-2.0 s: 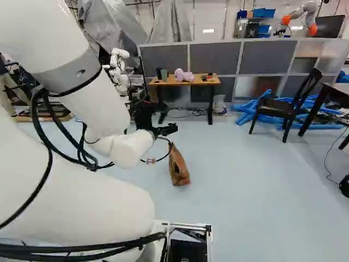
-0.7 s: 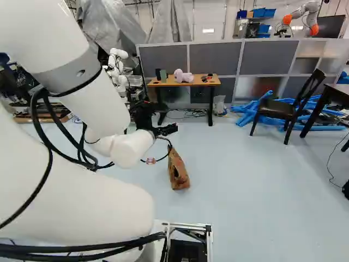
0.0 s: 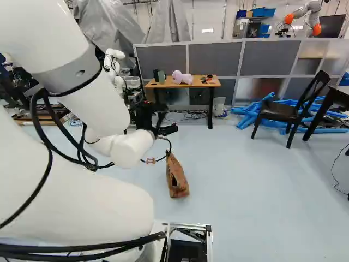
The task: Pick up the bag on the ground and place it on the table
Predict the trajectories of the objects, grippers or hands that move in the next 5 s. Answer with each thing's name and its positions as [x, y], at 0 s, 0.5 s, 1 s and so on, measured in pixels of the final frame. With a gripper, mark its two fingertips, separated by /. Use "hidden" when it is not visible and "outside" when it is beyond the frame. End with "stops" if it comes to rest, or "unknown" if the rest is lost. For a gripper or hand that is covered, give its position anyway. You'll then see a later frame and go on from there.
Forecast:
brown paper bag: [177, 177] [176, 182] [175, 187] [174, 190] stops
black two-finger gripper: [176, 128]/[149, 130] [176, 128]/[149, 130] [176, 128]/[149, 130] [176, 128]/[149, 129] [173, 127]/[146, 129] [170, 130]/[142, 133] [167, 137]/[140, 140] [167, 142]/[141, 144] [168, 145]/[142, 148] [168, 149]/[144, 151] [169, 153]/[145, 155]

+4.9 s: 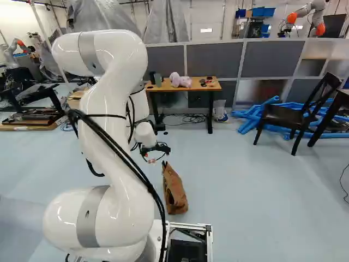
black two-finger gripper: [168, 152]/[145, 154] [169, 156]/[146, 158] [170, 160]/[147, 162] [171, 164]/[149, 166] [172, 168]/[151, 170] [174, 172]/[153, 174] [175, 175]/[154, 178] [175, 177]/[154, 180] [175, 179]/[155, 183] [173, 182]/[158, 186] [169, 185]/[162, 187]

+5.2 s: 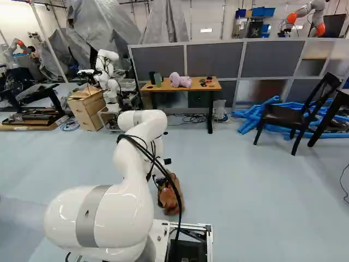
brown paper bag: [171, 193] [168, 190] [167, 188] [167, 185] [166, 182] [166, 179] [165, 176] [165, 175] [164, 174] stops
black two-finger gripper: [167, 186]/[164, 187] [166, 184]/[164, 184] [166, 181]/[163, 182] [165, 178]/[163, 179] [165, 175]/[162, 176] [164, 172]/[162, 172] [163, 169]/[161, 169] [163, 167]/[161, 167] [162, 165]/[160, 166] stops

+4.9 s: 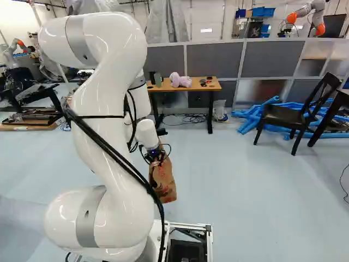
brown paper bag: [162, 174] [161, 174] [161, 173] [161, 170] [161, 167] [161, 163] [162, 158] [162, 153] [161, 151] stops
black two-finger gripper: [161, 164]/[159, 164] [160, 163]/[158, 164] [160, 161]/[158, 162] [161, 158]/[158, 159] [161, 155]/[159, 156] [162, 151]/[160, 152] [163, 147]/[161, 147] [163, 142]/[161, 142] [162, 139]/[160, 139] [162, 137]/[160, 137] [162, 135]/[160, 135]

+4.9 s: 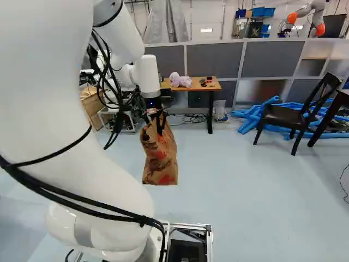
brown paper bag: [160, 150] [158, 143] [156, 136] [155, 129] [153, 120] [152, 111] [151, 101] [149, 91] [148, 80] [148, 77] [148, 76]
black two-finger gripper: [162, 135]/[160, 135] [161, 129]/[158, 129] [159, 122]/[157, 122] [158, 114]/[156, 114] [157, 105]/[155, 105] [156, 96]/[154, 96] [155, 86]/[153, 86] [155, 74]/[152, 74] [154, 62]/[151, 62] [154, 59]/[151, 59] [154, 57]/[152, 57]

